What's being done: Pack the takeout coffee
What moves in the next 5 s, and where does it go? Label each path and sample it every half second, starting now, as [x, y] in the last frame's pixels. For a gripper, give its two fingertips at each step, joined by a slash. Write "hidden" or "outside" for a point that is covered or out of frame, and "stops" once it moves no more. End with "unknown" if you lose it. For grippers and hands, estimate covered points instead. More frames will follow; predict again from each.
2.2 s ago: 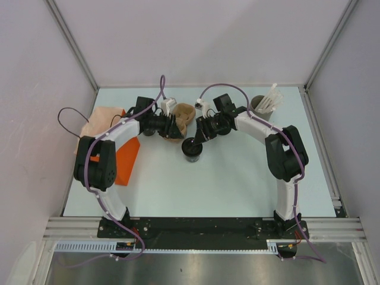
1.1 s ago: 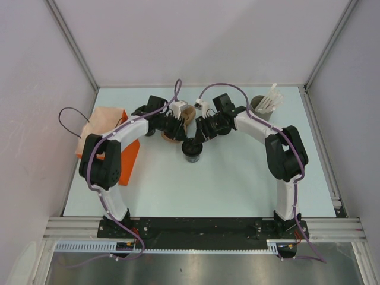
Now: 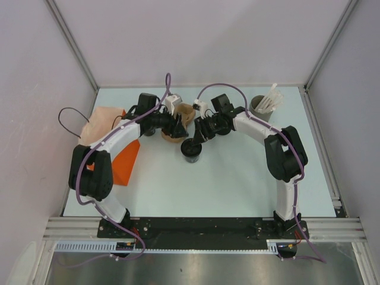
robot's left gripper: [182, 130]/[188, 135] [184, 142]/[189, 146] [186, 144]/[189, 146] stops
robot's right gripper: [193, 145]/[196, 142] [193, 145]/[196, 142] [193, 145]/[196, 142] [194, 146]/[199, 143] [196, 142]/[201, 139] [201, 140]/[204, 140] [198, 140]/[201, 140] [197, 141]/[200, 141] [195, 142]/[198, 140] [195, 141]/[199, 138] [195, 136]/[201, 132]

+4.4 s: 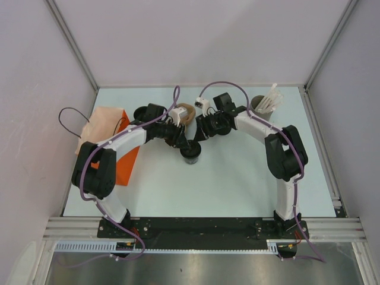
robot's left gripper: [186, 144]/[189, 147] [186, 144]/[190, 147] [185, 141]/[191, 146] [185, 133]/[194, 140] [174, 119]/[185, 129] [153, 103]/[167, 122] [119, 113]/[141, 126] [107, 115]/[131, 126] stops
robot's right gripper: [194, 141]/[199, 138] [194, 135]/[200, 131] [198, 137]/[205, 133] [203, 135]/[210, 129] [205, 140]/[213, 129] [207, 144]/[215, 127] [196, 149]/[203, 133] [185, 158]/[191, 147] [185, 154]/[188, 148] stops

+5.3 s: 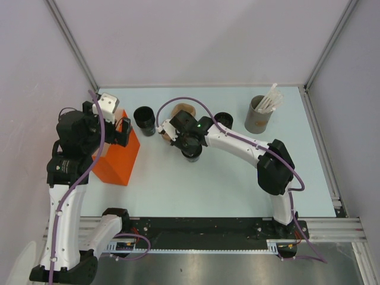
orange paper bag: [110, 146] [110, 146] [110, 146] [115, 147] [138, 151] [166, 156] [185, 159] [191, 160] stops
black lidded coffee cup: [191, 149] [211, 129] [229, 121] [241, 120] [245, 119] [250, 115] [253, 106] [239, 100] [211, 114] [195, 135] [197, 144]
robot's left gripper: [107, 116]/[131, 126] [110, 116]/[132, 126] [123, 123]/[124, 123] [131, 124]/[131, 124] [159, 130]/[159, 130] [186, 139]/[186, 139] [207, 142]/[208, 156] [201, 116]/[207, 144] [156, 103]/[173, 123] [149, 100]/[168, 115] [160, 105]/[172, 115]
robot's right gripper: [187, 152]/[188, 152] [201, 136]/[201, 136] [231, 116]/[231, 116] [243, 119]/[243, 119] [246, 118]/[246, 118] [251, 115]/[251, 115] [256, 107]/[256, 107] [250, 97]/[250, 97] [210, 113]/[210, 113] [198, 135]/[198, 134] [195, 142]/[195, 142]

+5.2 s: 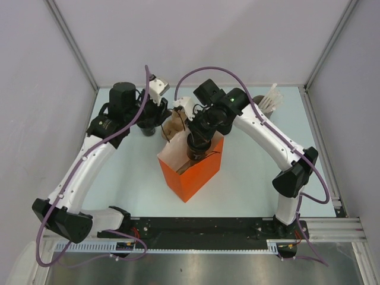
robot's left gripper: [165, 107]/[171, 112] [169, 112]/[169, 112] [166, 110]/[166, 110] [164, 109]/[164, 109] stops
robot's right gripper: [196, 144]/[196, 144] [199, 150]/[199, 150] [203, 154]/[203, 154] [204, 156]/[204, 156] [204, 157]/[204, 157] [204, 157]/[204, 157] [202, 157]/[202, 157] stops

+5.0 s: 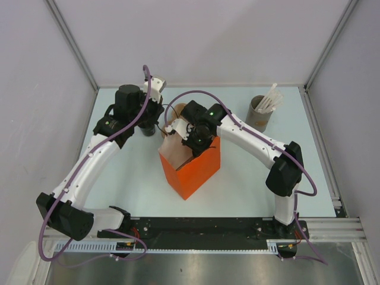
robot's right gripper: [200, 155]/[200, 155] [199, 157]/[199, 156] [199, 160]/[199, 160] [198, 162]/[198, 162] [198, 162]/[198, 162] [199, 162]/[199, 162] [199, 161]/[200, 160] [199, 163]/[203, 152] [196, 164]/[202, 146] [196, 157]/[202, 138] [197, 150]/[204, 130]

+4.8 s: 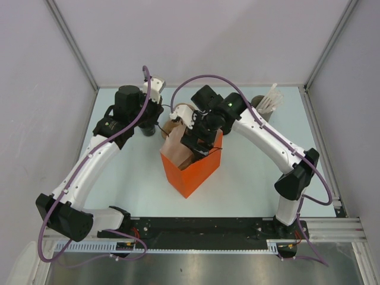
orange paper bag: [192, 156] [192, 156] [192, 156] [192, 156] [192, 156] [192, 156] [192, 156] [192, 155] [192, 154] [192, 152] [191, 148]
white wrapped straw: [266, 101] [266, 101] [266, 101] hidden hidden hidden hidden hidden hidden [236, 85] [214, 116]
robot's left gripper: [163, 109]/[163, 109] [161, 108]/[164, 110] [156, 106]/[172, 116] [158, 105]/[174, 120] [155, 106]/[171, 122] [157, 107]/[171, 122] [163, 111]/[172, 120] [174, 109]/[178, 114] [180, 109]/[182, 110] [185, 104]/[185, 104] [181, 93]/[191, 105]
robot's right gripper: [196, 156]/[202, 136] [202, 138]/[209, 117] [233, 100]/[252, 84] [247, 103]/[266, 93] [249, 108]/[261, 102] [254, 112]/[263, 108] [260, 111]/[261, 111] [261, 110]/[261, 110] [255, 91]/[255, 91] [247, 89]/[247, 89] [228, 119]/[228, 119]

